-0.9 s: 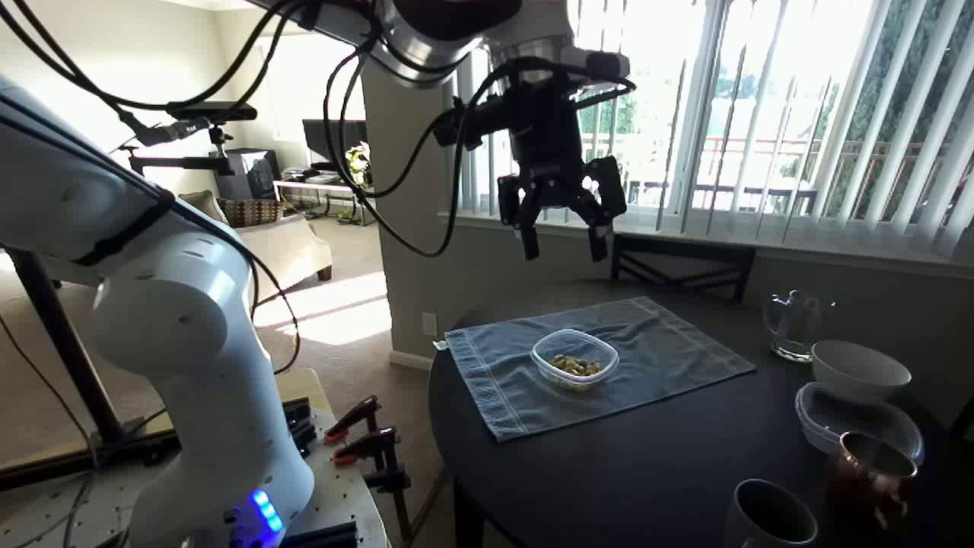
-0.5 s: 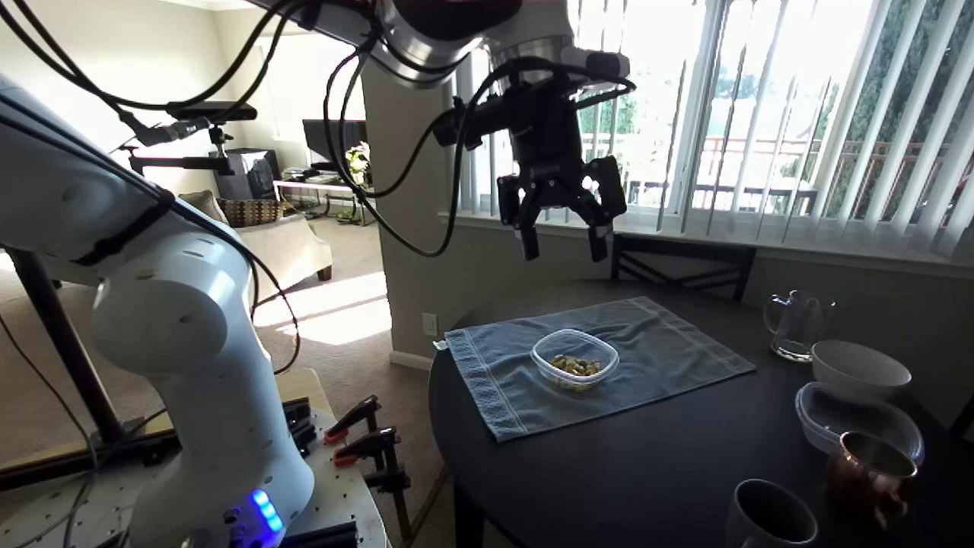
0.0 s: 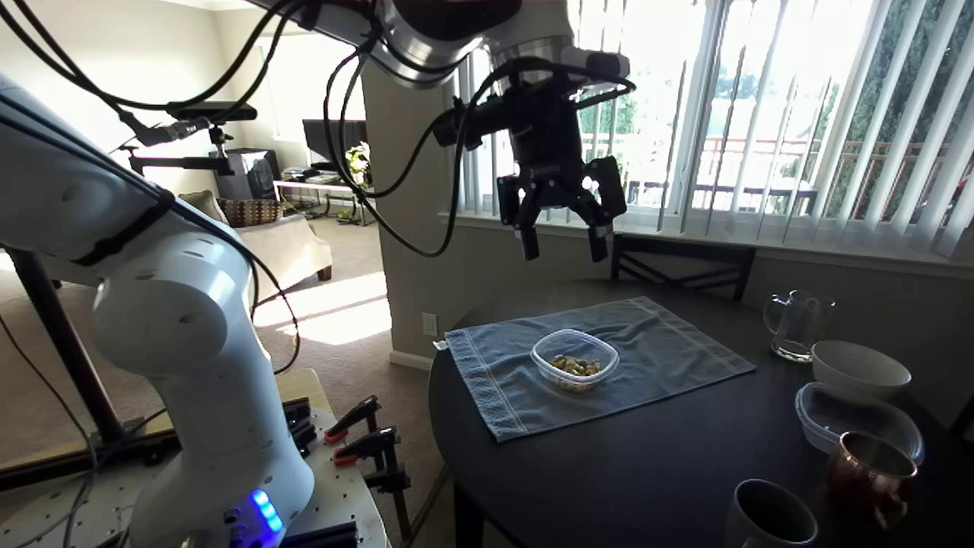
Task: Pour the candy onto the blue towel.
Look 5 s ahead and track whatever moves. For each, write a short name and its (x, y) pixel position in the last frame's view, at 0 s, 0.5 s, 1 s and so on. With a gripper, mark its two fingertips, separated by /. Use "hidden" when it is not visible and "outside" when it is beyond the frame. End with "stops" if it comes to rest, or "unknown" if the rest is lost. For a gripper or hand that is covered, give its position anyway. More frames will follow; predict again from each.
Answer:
clear plastic container: (575, 359) (575, 359) (575, 359) (575, 359) (575, 359) (575, 359) (575, 359) (578, 359) (586, 359) (594, 358) (603, 323)
gold wrapped candy: (575, 368) (575, 368) (575, 368) (575, 368) (575, 368) (575, 368) (575, 368) (578, 369) (585, 370) (593, 371) (598, 338)
gripper: (598, 261)/(536, 260) (577, 275)/(530, 275) (591, 307)/(555, 296) (610, 334)/(575, 323) (634, 347)/(596, 339) (601, 376)/(566, 364) (616, 382)/(584, 366) (617, 380)/(599, 369) (596, 378)/(591, 375) (607, 371)/(603, 369) (646, 313)/(642, 312)

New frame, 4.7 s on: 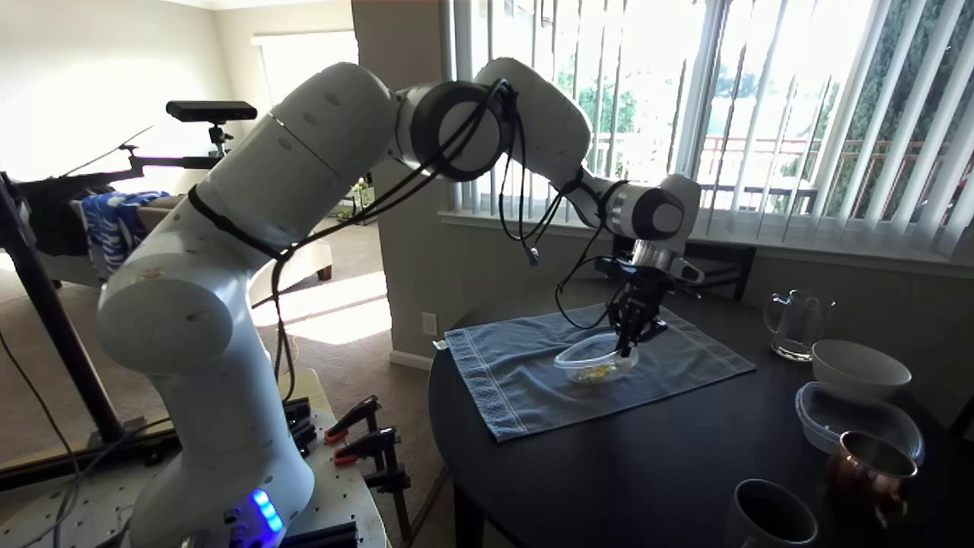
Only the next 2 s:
clear plastic container: (597, 358) (606, 305) (607, 269) (595, 262) (595, 264)
gold wrapped candy: (595, 371) (600, 321) (597, 288) (584, 288) (566, 323)
gripper: (623, 358)/(619, 356) (640, 290)/(637, 289) (617, 247)/(614, 248) (590, 237)/(588, 238) (586, 236)/(585, 238)

